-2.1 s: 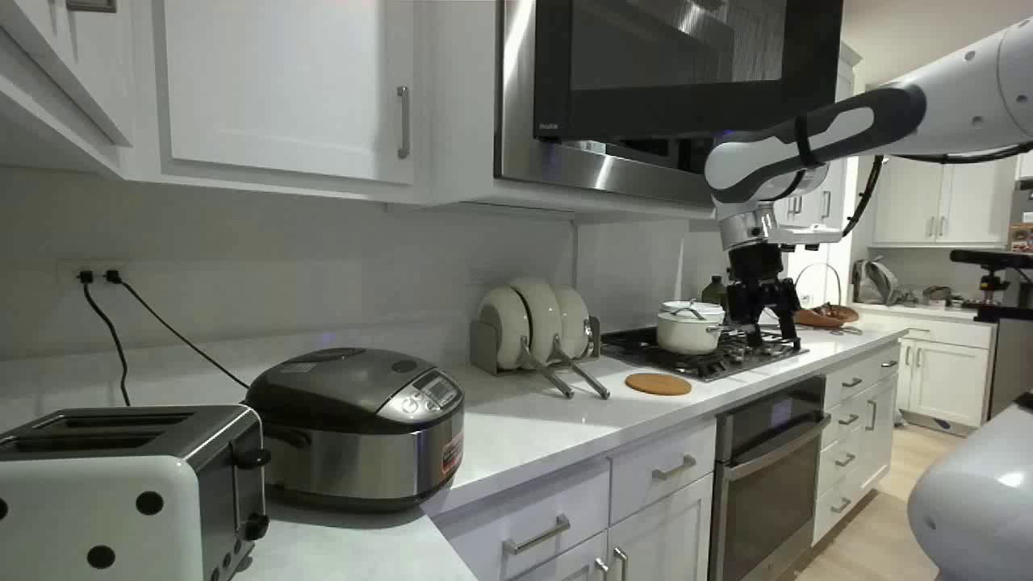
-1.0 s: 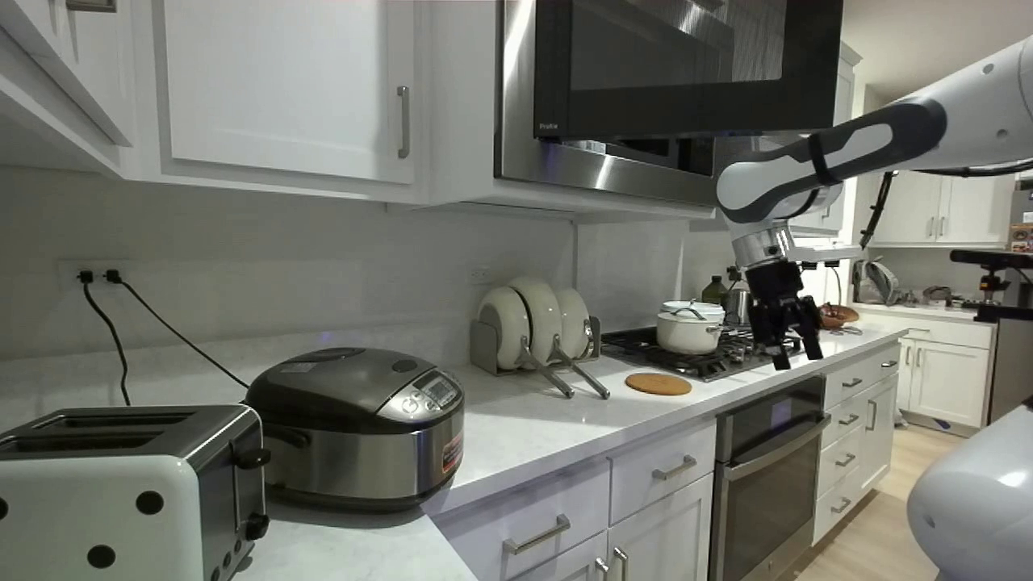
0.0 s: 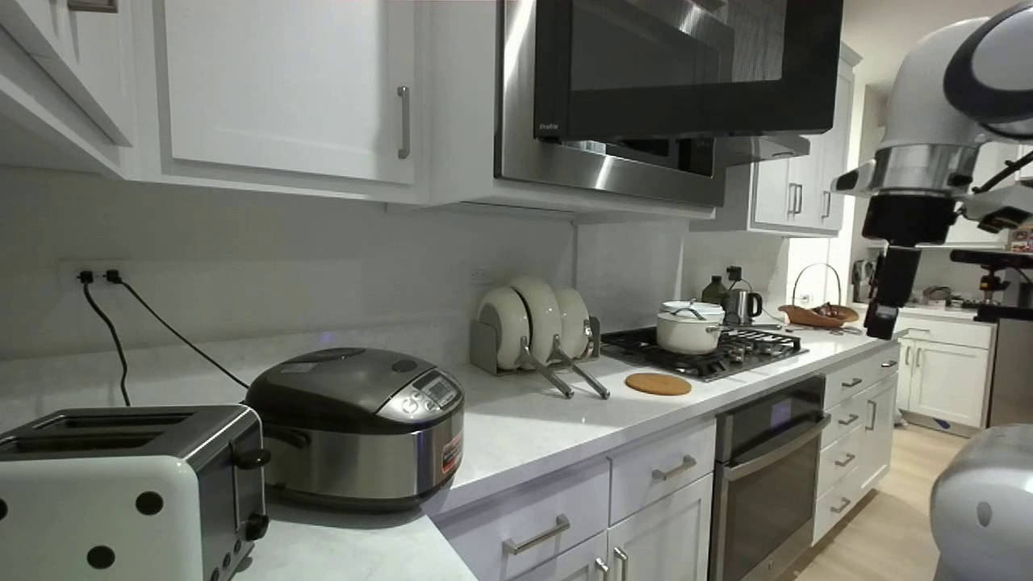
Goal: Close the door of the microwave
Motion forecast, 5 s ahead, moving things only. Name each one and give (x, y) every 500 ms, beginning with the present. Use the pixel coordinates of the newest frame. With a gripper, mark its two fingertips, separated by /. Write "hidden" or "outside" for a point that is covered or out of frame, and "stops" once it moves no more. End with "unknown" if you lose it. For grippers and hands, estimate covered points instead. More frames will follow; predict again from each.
gripper: (866, 328)/(872, 337) (792, 263)/(799, 271) (753, 217)/(751, 224) (730, 145)/(712, 139) (713, 87)/(677, 71) (696, 55)/(677, 47) (692, 55)/(691, 54) (690, 74)/(690, 74) (686, 101)/(685, 101) (704, 105)/(704, 105) (724, 107)/(723, 107)

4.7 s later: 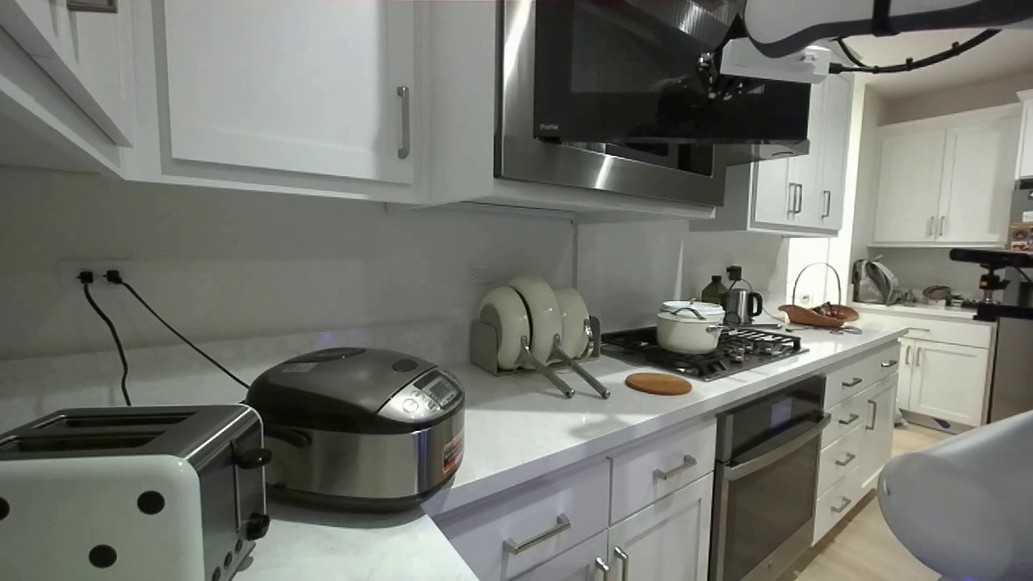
black glass microwave door: (675, 63) (667, 66) (662, 67) (661, 68) (656, 69) (643, 75) (631, 82) stops
gripper: (712, 104)/(712, 104) (727, 108)/(726, 108) (724, 112)/(724, 111) (712, 113)/(712, 113) (691, 123)/(691, 122) (672, 130)/(672, 130) (650, 135)/(650, 134) (645, 138)/(645, 138) (644, 139)/(643, 139) (647, 143)/(638, 141) (685, 146)/(660, 141)

